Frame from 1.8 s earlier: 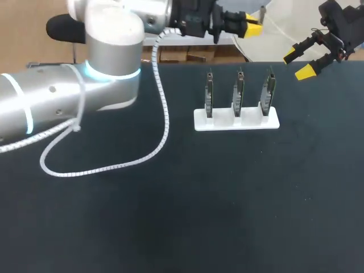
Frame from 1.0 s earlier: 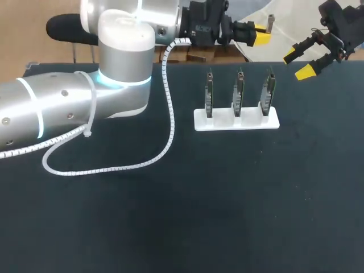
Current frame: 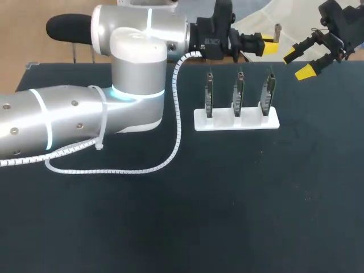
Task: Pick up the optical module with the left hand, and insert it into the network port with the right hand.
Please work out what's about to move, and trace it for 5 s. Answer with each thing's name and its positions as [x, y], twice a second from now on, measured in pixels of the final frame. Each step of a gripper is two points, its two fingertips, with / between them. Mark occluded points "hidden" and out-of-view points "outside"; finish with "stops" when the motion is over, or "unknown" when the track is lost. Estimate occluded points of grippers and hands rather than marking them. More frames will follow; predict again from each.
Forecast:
small silver optical module: [277, 34] [277, 38] [277, 42] [278, 45] [280, 46] [279, 48] [278, 50] [278, 52] stops
robot's left gripper: [275, 44]/[276, 47] [280, 51]/[281, 54] [279, 53]/[281, 55] [275, 54]/[276, 57] [277, 55]/[278, 58] [277, 57]/[278, 59] [276, 59]/[277, 61] [275, 61]/[276, 64] stops
robot's right gripper: [296, 76]/[284, 61] [296, 76]/[284, 61] [296, 76]/[284, 61] [296, 76]/[284, 61] [296, 76]/[284, 61] [296, 76]/[284, 61] [296, 76]/[284, 61] [296, 76]/[284, 61] [296, 76]/[284, 61] [296, 76]/[284, 61] [303, 65]/[293, 48]

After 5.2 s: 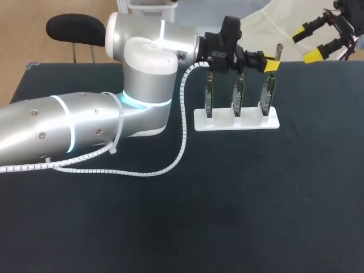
small silver optical module: [278, 53] [278, 53] [278, 53] [278, 53] [278, 53] [278, 55] [279, 57] [280, 58] [279, 59] [279, 60] [277, 63]
robot's left gripper: [276, 63]/[277, 65] [276, 63]/[277, 65] [276, 63]/[277, 65] [276, 63]/[277, 65] [276, 63]/[277, 65] [274, 59]/[279, 69] [270, 51]/[277, 69] [262, 56]/[268, 74] [259, 60]/[266, 78] stops
robot's right gripper: [303, 59]/[292, 41] [290, 55]/[280, 40] [283, 57]/[274, 42] [281, 56]/[274, 42] [278, 50]/[276, 48] [277, 50]/[276, 47] [281, 51]/[279, 48] [280, 51]/[279, 48] [280, 52]/[279, 49] [280, 52]/[279, 50] [278, 56]/[276, 53]

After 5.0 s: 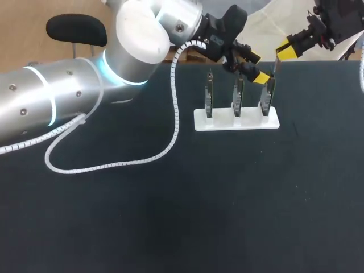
small silver optical module: [277, 63] [275, 65] [273, 65] [273, 65] [272, 67] stops
robot's right gripper: [278, 56]/[276, 53] [277, 58]/[275, 55] [275, 59]/[273, 56] [275, 59]/[274, 56] [274, 62]/[273, 59] [273, 64]/[272, 61] [279, 69]/[274, 54] [297, 64]/[287, 48] [290, 55]/[286, 49] [274, 52]/[274, 52] [272, 55]/[272, 55]

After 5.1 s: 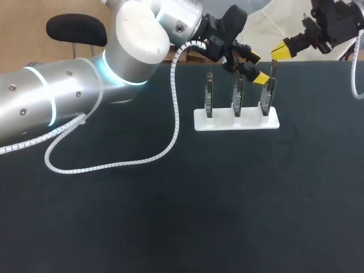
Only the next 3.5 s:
small silver optical module: [273, 69] [273, 73] [272, 77] [271, 79] stops
robot's right gripper: [272, 55]/[272, 55] [273, 60]/[272, 60] [272, 66]/[272, 66] [272, 68]/[272, 68] [271, 69]/[271, 69] [271, 70]/[271, 70] [270, 70]/[270, 70] [272, 62]/[272, 62]

